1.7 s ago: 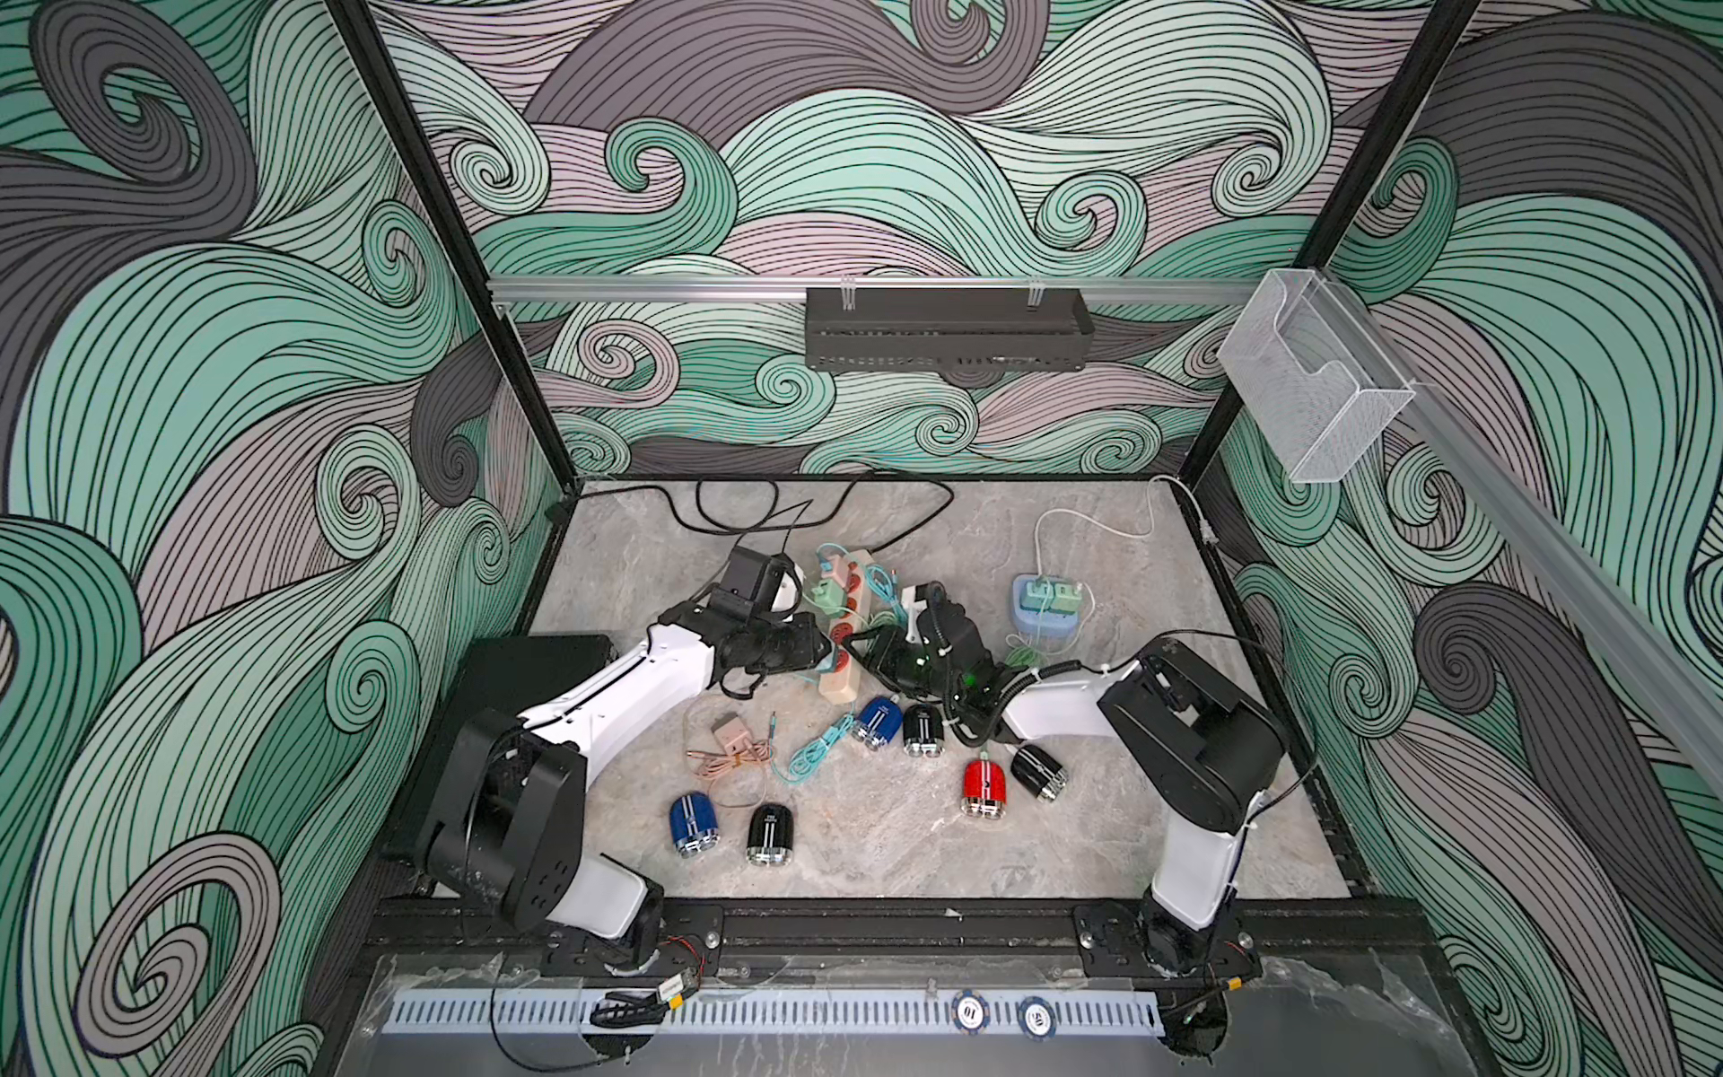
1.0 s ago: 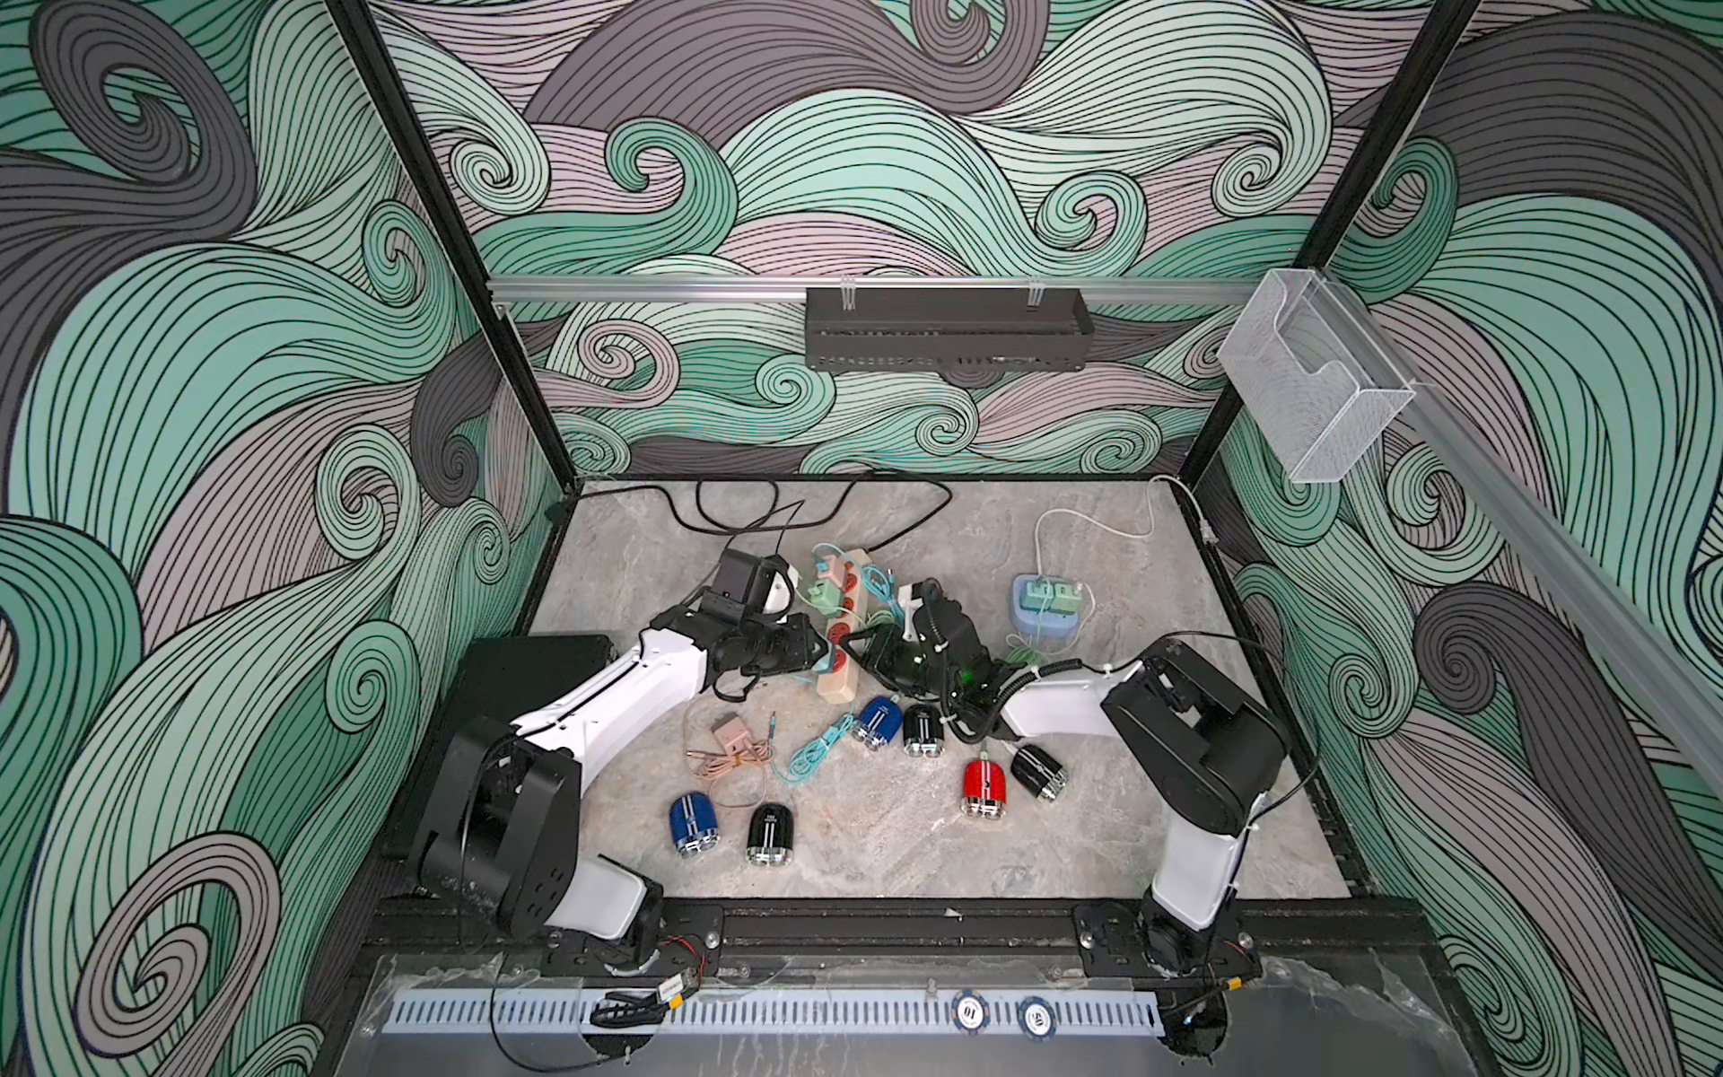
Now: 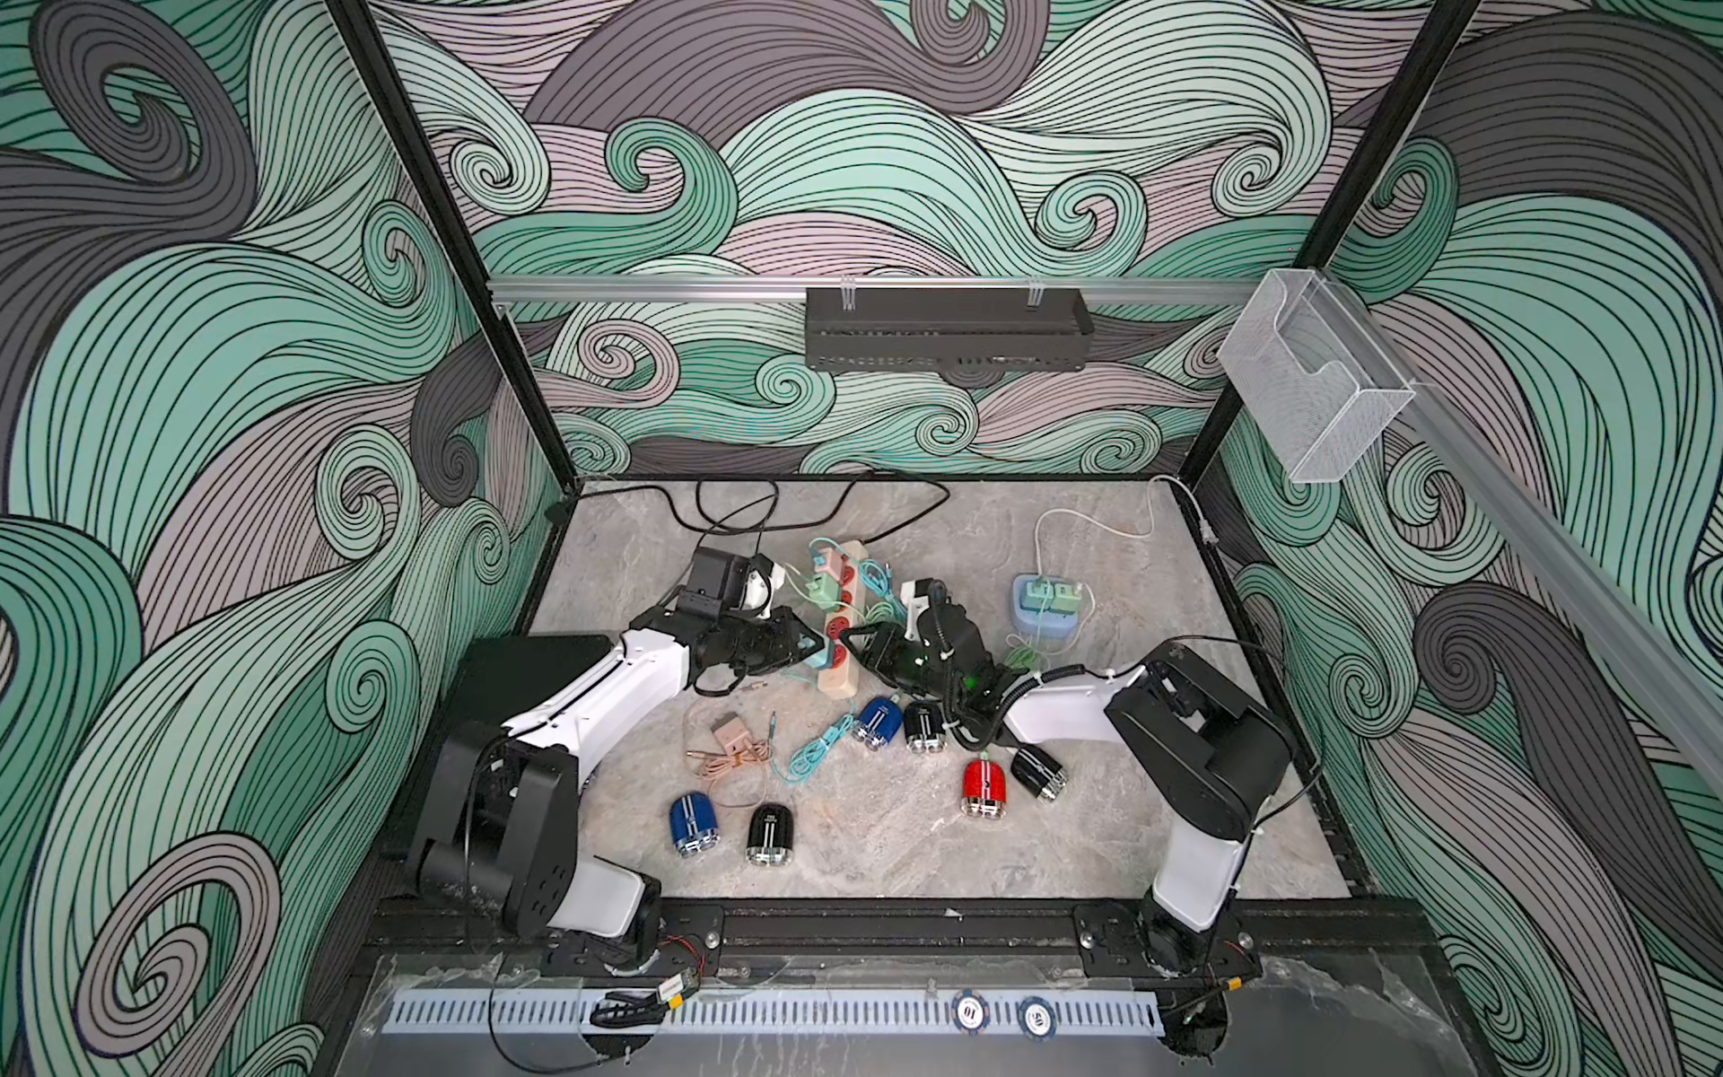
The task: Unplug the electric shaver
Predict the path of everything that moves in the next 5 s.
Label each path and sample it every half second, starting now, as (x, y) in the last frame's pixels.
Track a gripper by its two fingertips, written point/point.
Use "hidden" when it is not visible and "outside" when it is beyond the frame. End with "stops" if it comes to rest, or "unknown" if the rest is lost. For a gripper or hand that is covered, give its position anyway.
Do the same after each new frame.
teal charger plug: (816, 649) (818, 649) (815, 647) (810, 643) (808, 641) (809, 642) (813, 642) (798, 642) (785, 681) (785, 711) (783, 717)
robot's left gripper: (807, 649)/(819, 645) (807, 652)/(820, 649) (809, 648)/(823, 645) (803, 647)/(815, 643) (801, 643)/(813, 639) (799, 641)/(811, 636) (811, 645)/(827, 644) (772, 639)/(785, 634) (776, 675)/(790, 671) (778, 732)/(793, 729) (783, 681)/(821, 675)
robot's right gripper: (846, 634)/(857, 642) (845, 636)/(858, 643) (850, 633)/(862, 640) (846, 629)/(859, 635) (843, 623)/(857, 629) (842, 623)/(854, 629) (846, 628)/(858, 634) (900, 633)/(913, 641) (872, 623)/(883, 631) (850, 614)/(860, 622) (847, 617)/(864, 630)

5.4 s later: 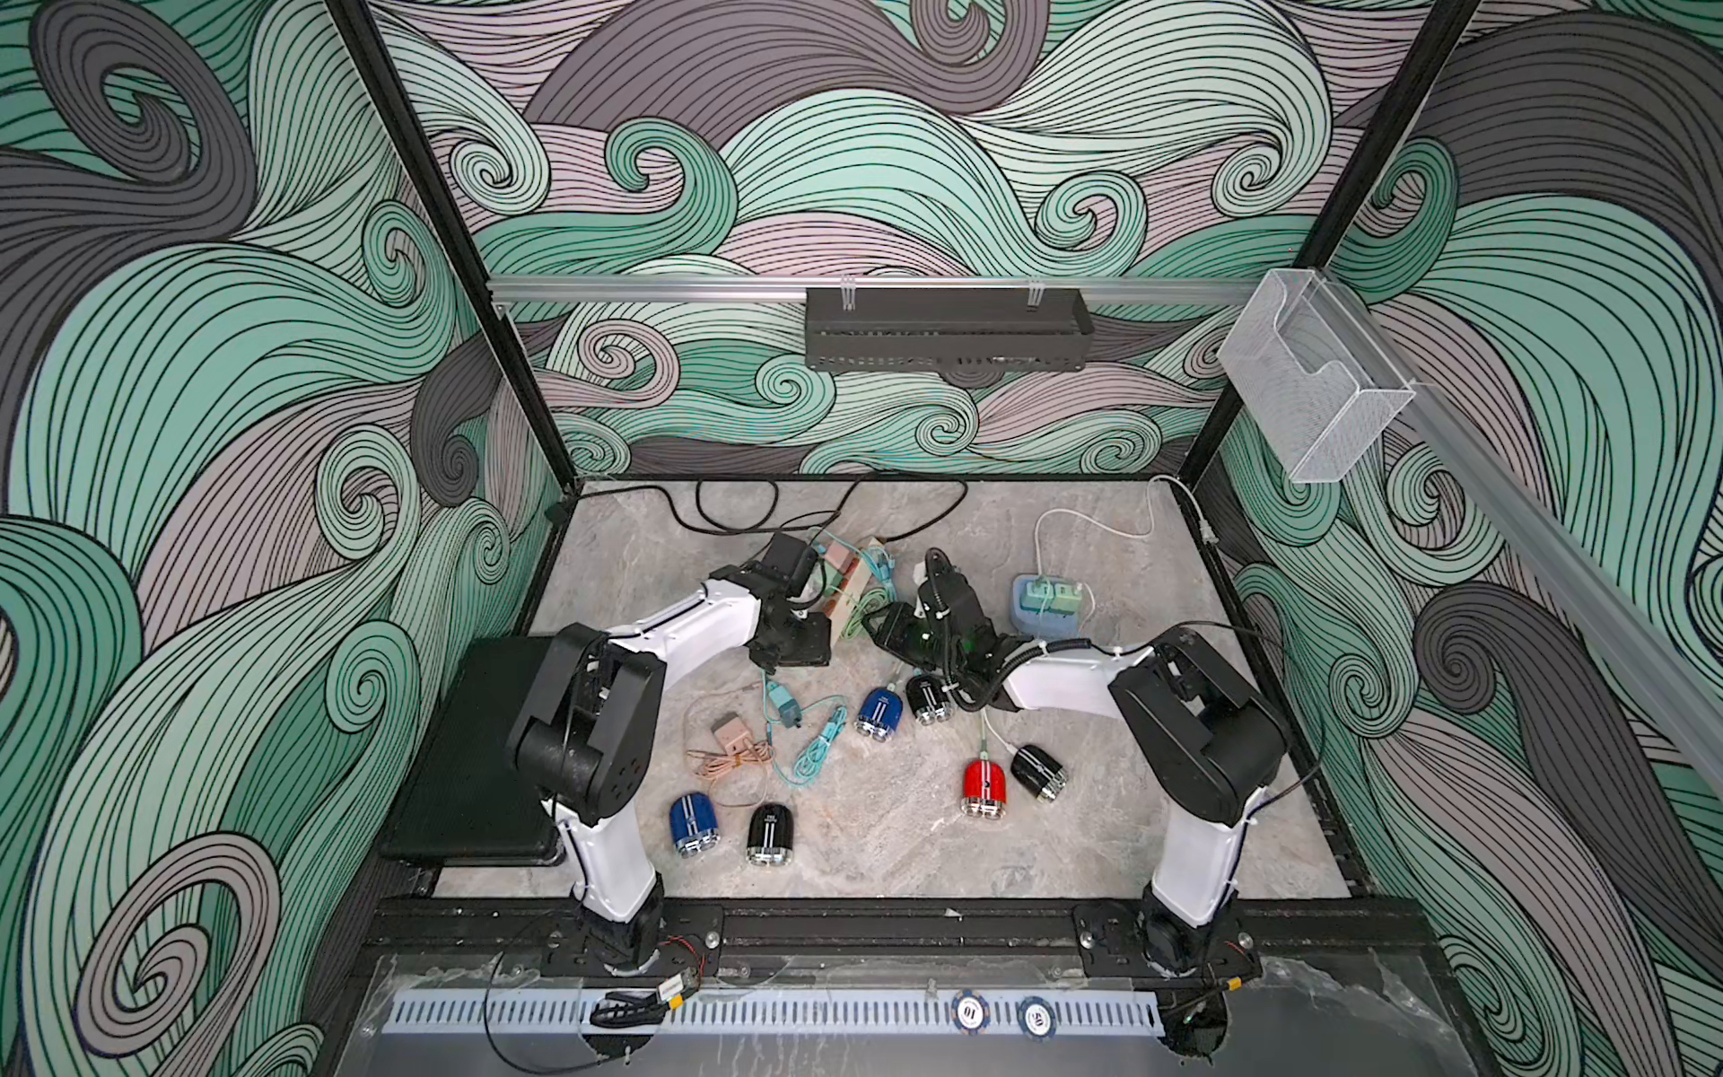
robot's left gripper: (792, 657)/(828, 656) (782, 642)/(804, 645) (763, 628)/(782, 631) (798, 657)/(828, 660) (844, 682)/(879, 687) (859, 685)/(896, 692) (861, 708)/(904, 721) (855, 715)/(898, 728) stops
robot's right gripper: (865, 619)/(878, 628) (883, 634)/(895, 639) (905, 662)/(918, 665) (933, 690)/(948, 691) (972, 725)/(991, 725) (978, 730)/(1000, 731) (977, 733)/(1001, 735) (977, 732)/(1001, 733) (966, 736)/(987, 738) (912, 700)/(928, 707) (886, 703)/(901, 711)

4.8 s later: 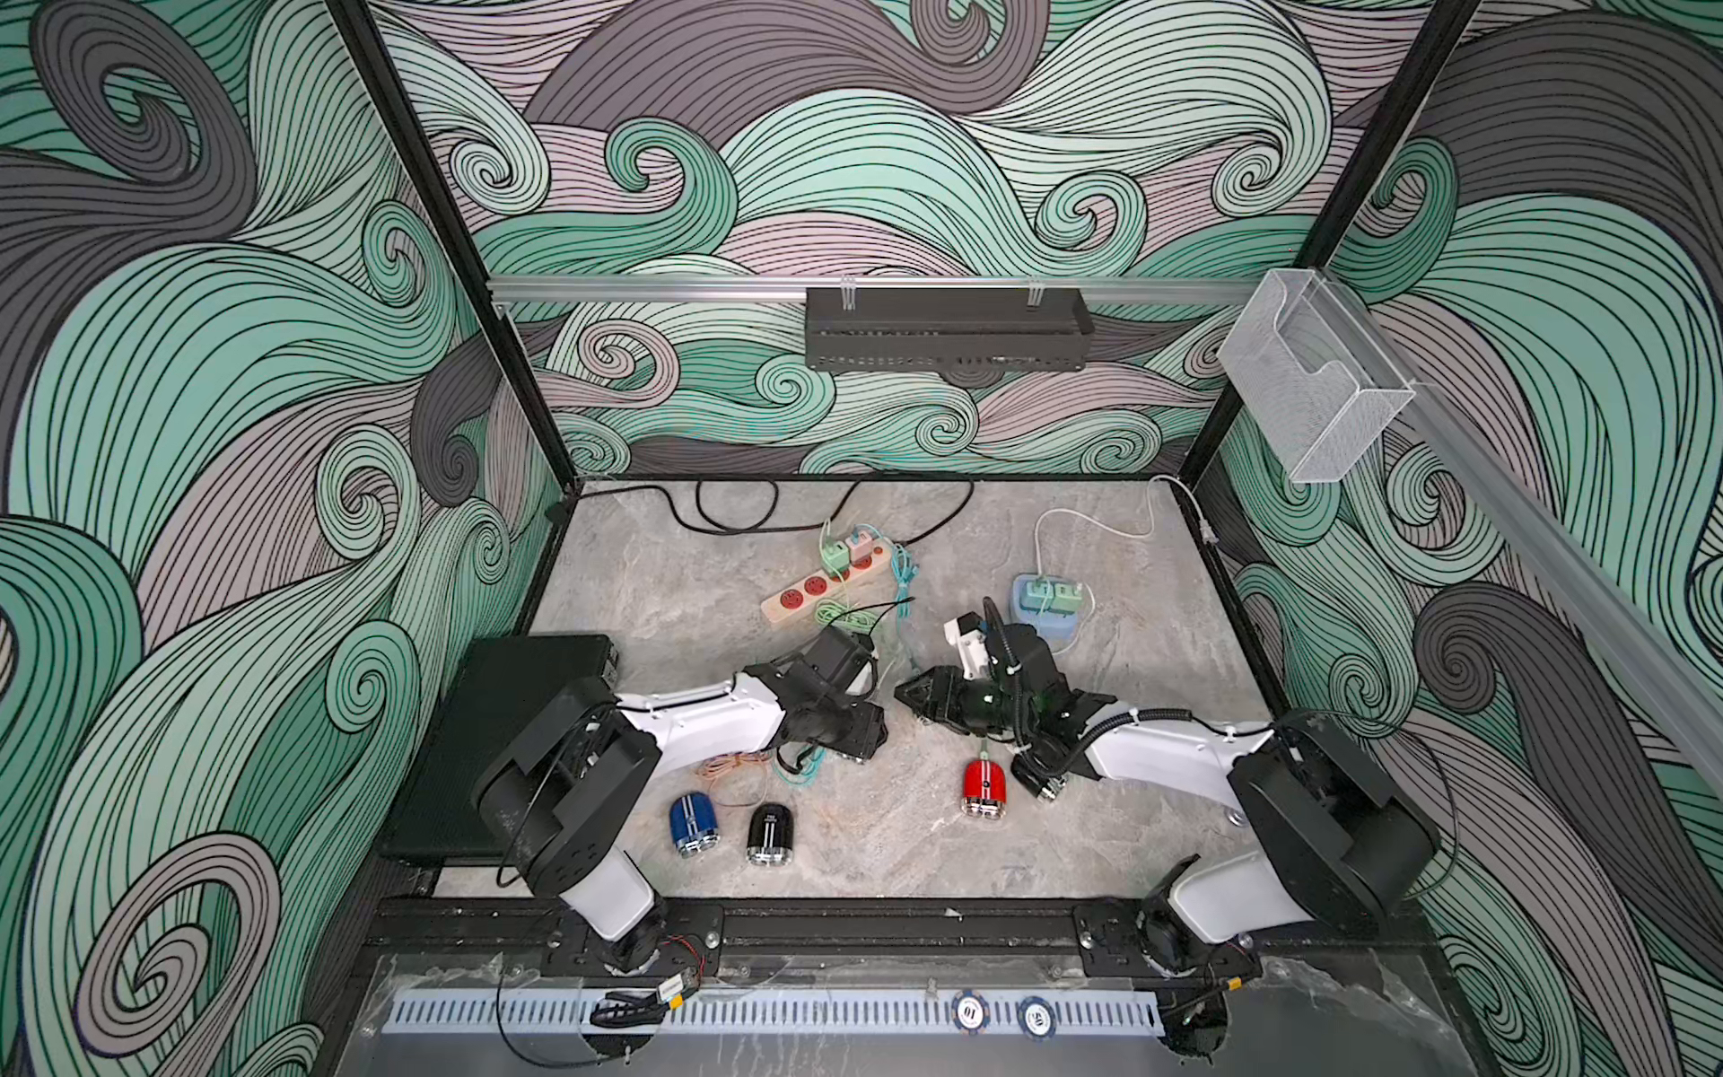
blue electric shaver: (859, 735) (873, 733) (876, 735) (882, 731) (892, 723) (879, 742) (859, 767) (848, 795) stops
robot's left gripper: (851, 728)/(883, 738) (864, 727)/(894, 739) (864, 729)/(894, 742) (869, 725)/(899, 738) (885, 715)/(913, 730) (872, 732)/(901, 747) (846, 760)/(878, 773) (831, 792)/(866, 804) (819, 724)/(866, 734) (788, 594)/(829, 598) (804, 550)/(837, 559)
robot's right gripper: (895, 694)/(910, 702) (880, 702)/(892, 708) (879, 697)/(886, 701) (891, 695)/(892, 696) (906, 685)/(908, 685) (926, 658)/(927, 658) (928, 646)/(929, 647) (922, 663)/(923, 663) (883, 690)/(884, 690) (851, 683)/(869, 686) (885, 673)/(905, 675)

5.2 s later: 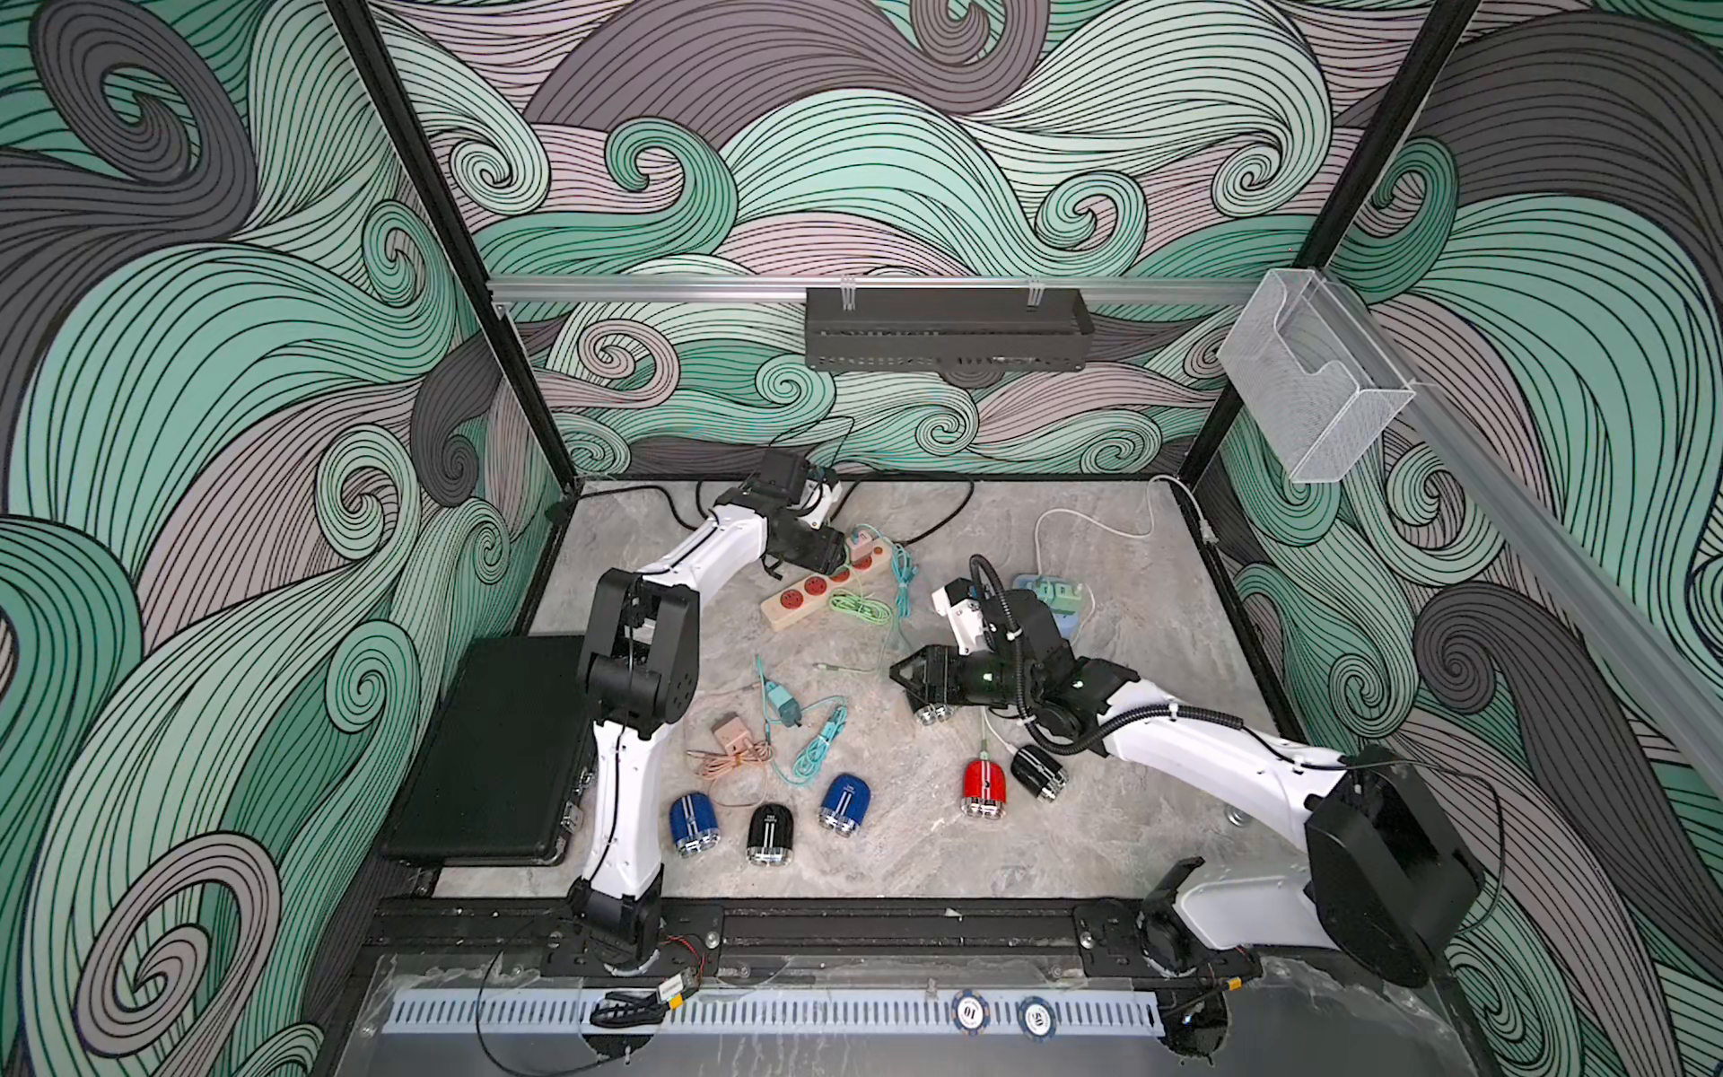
beige power strip with red sockets: (827, 584) (829, 589) (839, 598) (846, 609) (848, 619) stops
light green charger plug: (835, 557) (839, 563) (846, 577) (850, 588) stops
bundled light green charging cable: (861, 609) (861, 609) (866, 614) (874, 623) stops
robot's left gripper: (811, 549)/(843, 559) (832, 554)/(845, 559) (840, 569)/(852, 572) (840, 574)/(852, 575) stops
robot's right gripper: (892, 673)/(912, 675) (902, 686)/(923, 688) (908, 647)/(926, 657) (893, 585)/(908, 605) (891, 577)/(902, 599) stops

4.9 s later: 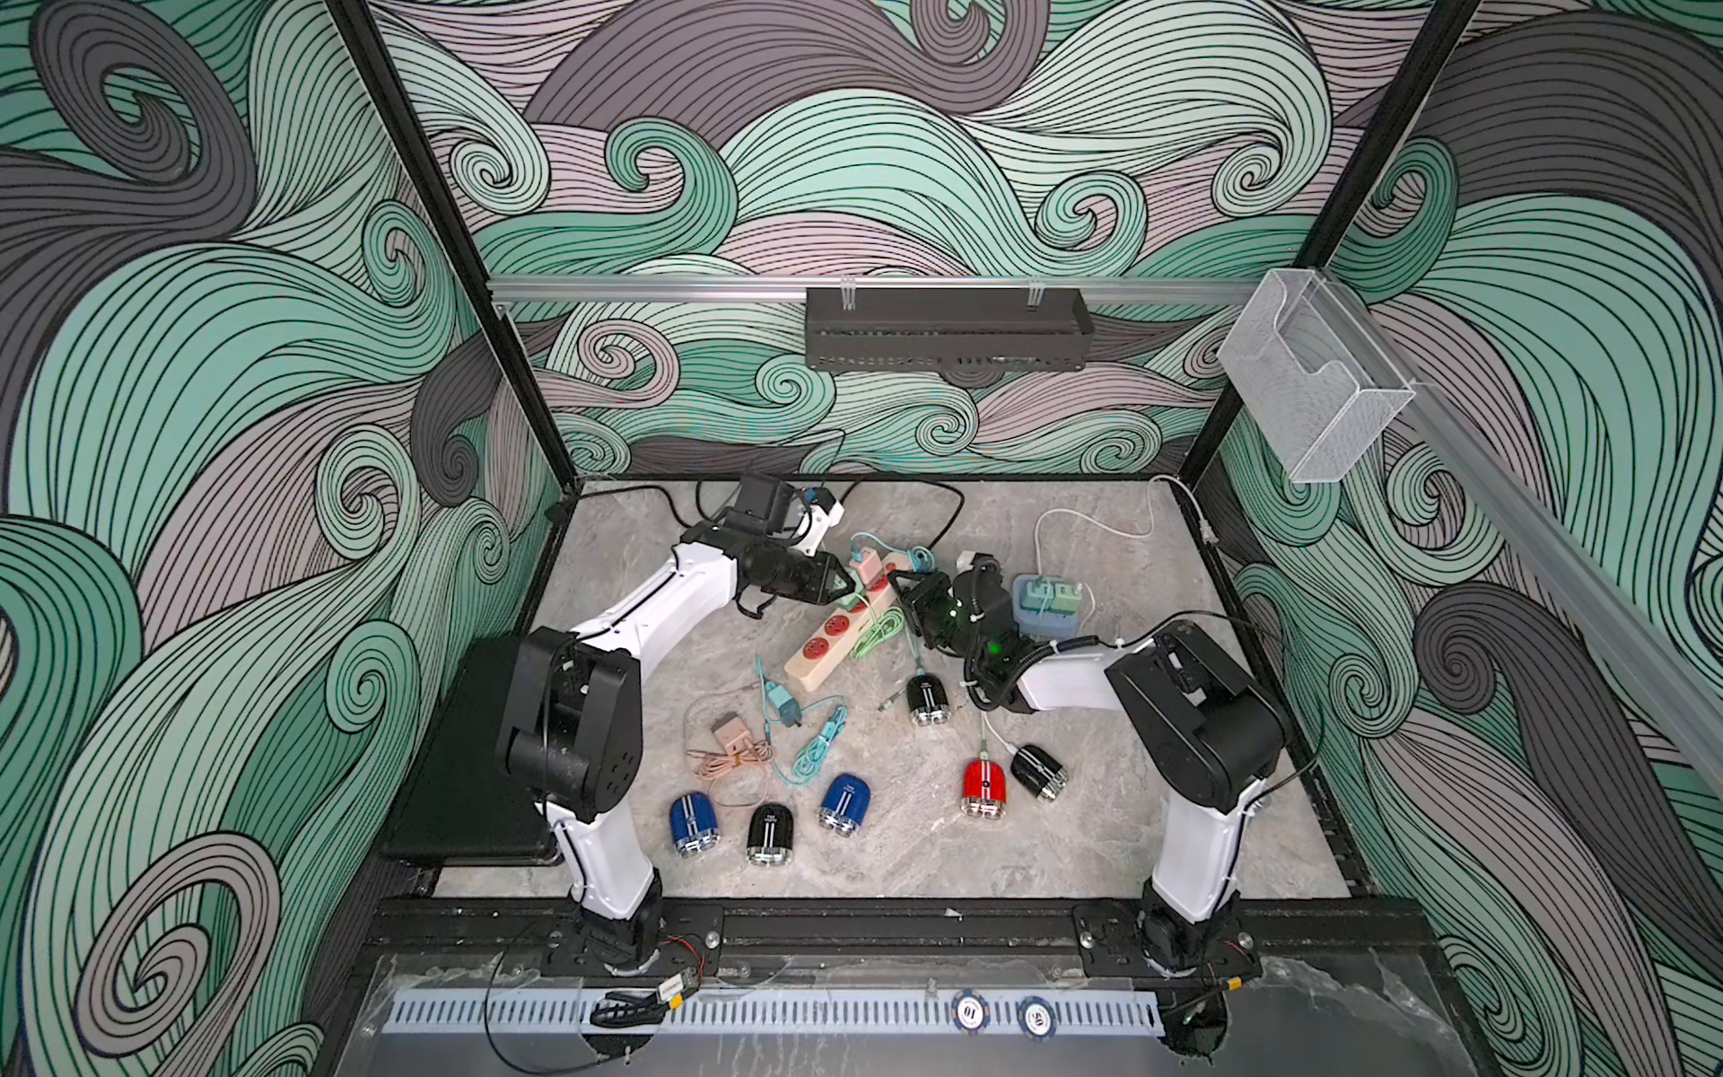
beige power strip with red sockets: (843, 630) (848, 630) (847, 629) (851, 628) (853, 632) (857, 636) (872, 645) (894, 657) (877, 641) (853, 609) (848, 612)
light green charger plug: (851, 598) (853, 600) (853, 596) (857, 598) (859, 598) hidden hidden (840, 555) (849, 584) (859, 665) hidden
bundled light green charging cable: (880, 633) (883, 633) (885, 630) (888, 631) (887, 634) (890, 637) (876, 618) (851, 584) (868, 625) (878, 700) (874, 717)
robot's left gripper: (837, 584)/(850, 586) (842, 587)/(856, 592) (838, 583)/(851, 583) (843, 584)/(857, 587) (839, 579)/(852, 581) (852, 591)/(866, 597) (854, 594)/(869, 602) (836, 553)/(849, 553) (842, 568)/(855, 571) (854, 664)/(869, 668) (829, 688)/(845, 691)
robot's right gripper: (894, 576)/(898, 587) (896, 578)/(900, 589) (897, 574)/(902, 585) (902, 575)/(907, 586) (899, 571)/(904, 581) (902, 579)/(908, 590) (904, 583)/(910, 594) (937, 608)/(945, 620) (912, 585)/(920, 595) (873, 568)/(881, 578) (874, 576)/(884, 591)

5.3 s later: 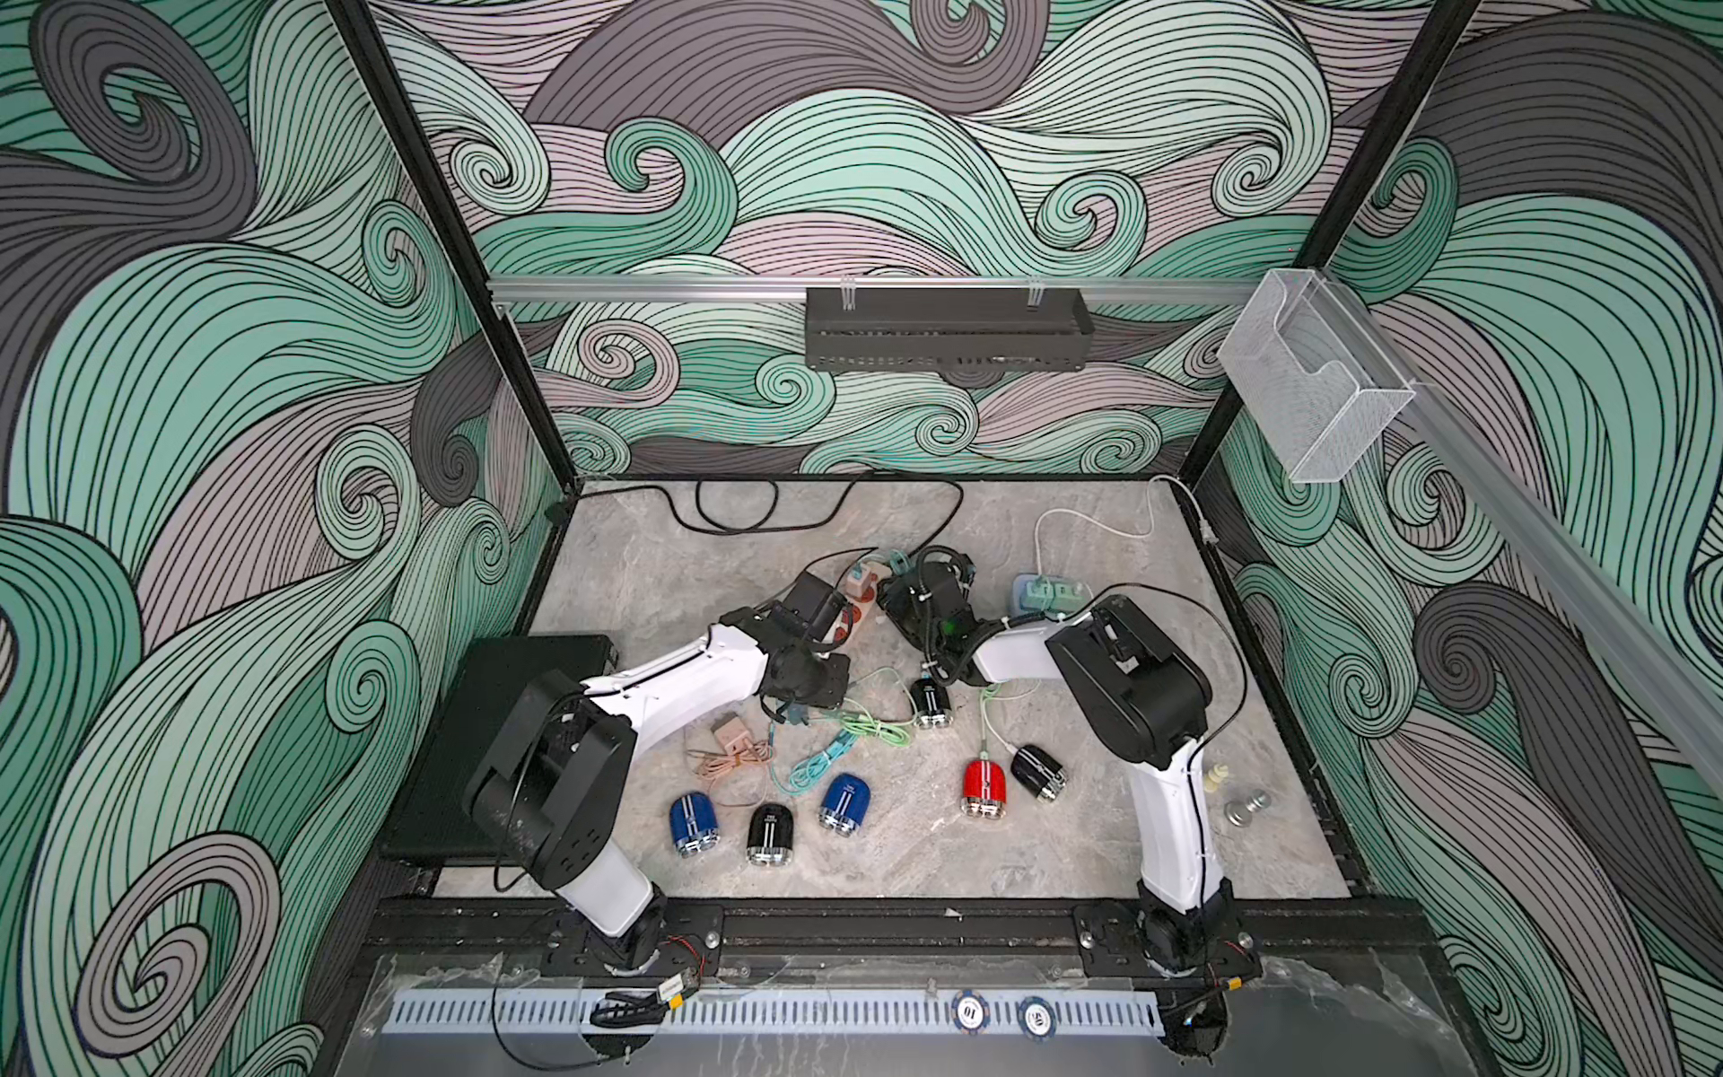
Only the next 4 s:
robot's left gripper: (824, 691)/(840, 694) (816, 684)/(870, 689) (871, 677)/(926, 680) (902, 682)/(953, 682) (904, 697)/(953, 699) (907, 687)/(956, 692) (911, 691)/(953, 696) (909, 702)/(945, 706) (894, 712)/(929, 722)
robot's right gripper: (881, 583)/(896, 602) (903, 608)/(919, 619) (966, 673)/(983, 676) (1026, 709)/(1045, 713) (1031, 716)/(1051, 720) (1031, 723)/(1054, 728) (1032, 722)/(1055, 728) (1030, 726)/(1052, 732) (977, 702)/(991, 711)

